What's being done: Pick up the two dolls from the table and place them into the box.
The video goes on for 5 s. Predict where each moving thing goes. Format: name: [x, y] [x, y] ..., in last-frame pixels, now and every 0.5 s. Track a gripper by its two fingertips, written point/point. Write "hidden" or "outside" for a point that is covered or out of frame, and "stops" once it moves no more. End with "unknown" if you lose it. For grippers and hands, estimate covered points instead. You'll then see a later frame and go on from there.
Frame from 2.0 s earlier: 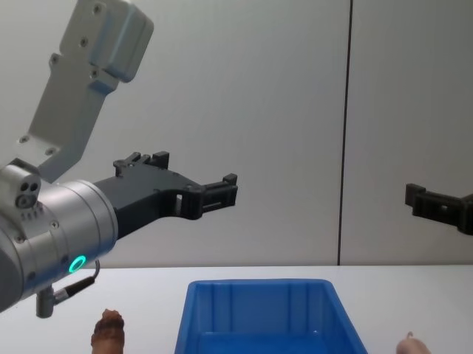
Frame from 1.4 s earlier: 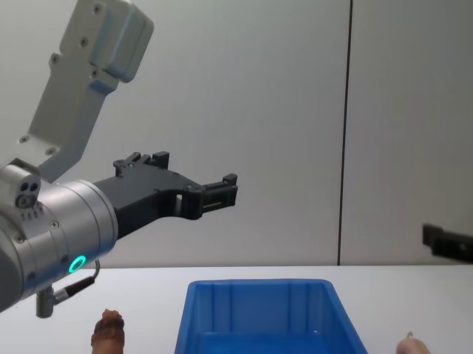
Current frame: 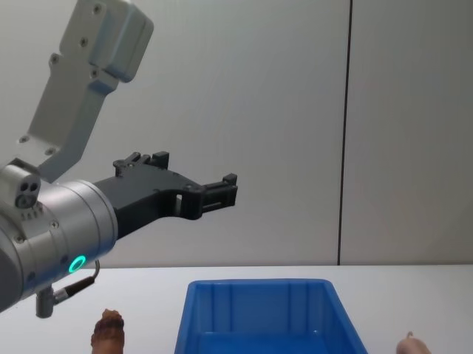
blue round toy: hidden hidden hidden [446, 285] [396, 251] [311, 259] [277, 291] [277, 329] [277, 352] stops
right gripper: outside outside outside [442, 288]/[467, 278] [393, 254]/[417, 245] [301, 258]/[330, 246] [286, 272]/[322, 259] [323, 283]/[368, 269] [360, 307]/[412, 292] [383, 333]/[436, 317] outside

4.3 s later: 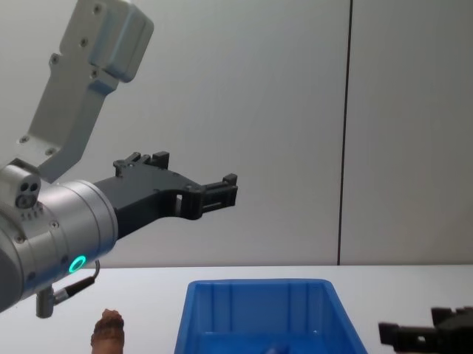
blue round toy: [277, 352] [277, 352] [277, 352] [277, 351] [275, 348] [273, 345] [273, 343] [275, 344] stops
pink pig figurine: [413, 348] [413, 348] [411, 348] [397, 348] [358, 349] [320, 349] [290, 350] hidden hidden hidden hidden
left gripper: [163, 158]/[232, 183] [163, 158]/[232, 183] [163, 158]/[232, 183] [163, 158]/[232, 183] [163, 158]/[232, 183] [163, 158]/[232, 183] [163, 158]/[232, 183] [163, 158]/[232, 183] [163, 158]/[232, 183] [145, 171]/[216, 195] [105, 228]/[178, 248]
right gripper: [383, 333]/[436, 317] outside outside outside outside outside [288, 265]/[326, 249] [323, 264]/[369, 247] [367, 274]/[415, 256] [392, 284]/[439, 264] [400, 287]/[446, 267]

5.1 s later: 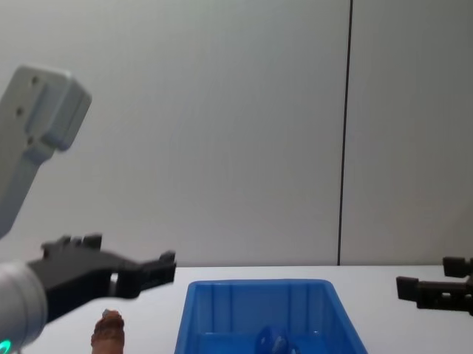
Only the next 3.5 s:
brown lion figurine: [108, 341] [108, 341] [108, 341] [108, 341] [113, 337] [132, 283] [199, 224] [267, 301]
left gripper: [95, 241]/[170, 260] [81, 292]/[154, 303] [66, 343]/[138, 345] [76, 353]/[125, 353] [88, 350]/[118, 353] [109, 294]/[137, 308] [176, 234]/[204, 250] [207, 217]/[259, 236]

